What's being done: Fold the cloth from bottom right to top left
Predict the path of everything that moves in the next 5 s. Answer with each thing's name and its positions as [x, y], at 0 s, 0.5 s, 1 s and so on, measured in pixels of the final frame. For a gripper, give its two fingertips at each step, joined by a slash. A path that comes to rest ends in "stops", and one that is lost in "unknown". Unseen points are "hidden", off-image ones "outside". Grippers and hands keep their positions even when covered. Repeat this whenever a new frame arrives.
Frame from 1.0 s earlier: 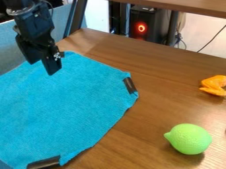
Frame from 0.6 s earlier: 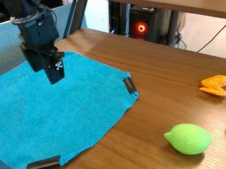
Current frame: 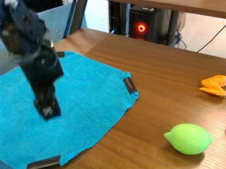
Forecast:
blue cloth with black taped corners: [52, 102] [52, 102] [52, 102] [53, 102] [54, 99] [56, 93] [55, 84] [53, 75] [54, 71] [57, 69] [59, 72]
black robot gripper: [40, 108]/[50, 118] [33, 158]/[45, 161] [31, 168]/[43, 168] [40, 168]/[47, 168] [43, 144]/[49, 144] [52, 86]/[58, 88] [54, 59]/[60, 61] [52, 47]/[57, 49] [50, 42]/[56, 43] [47, 40]/[56, 43] [39, 35]/[55, 44]

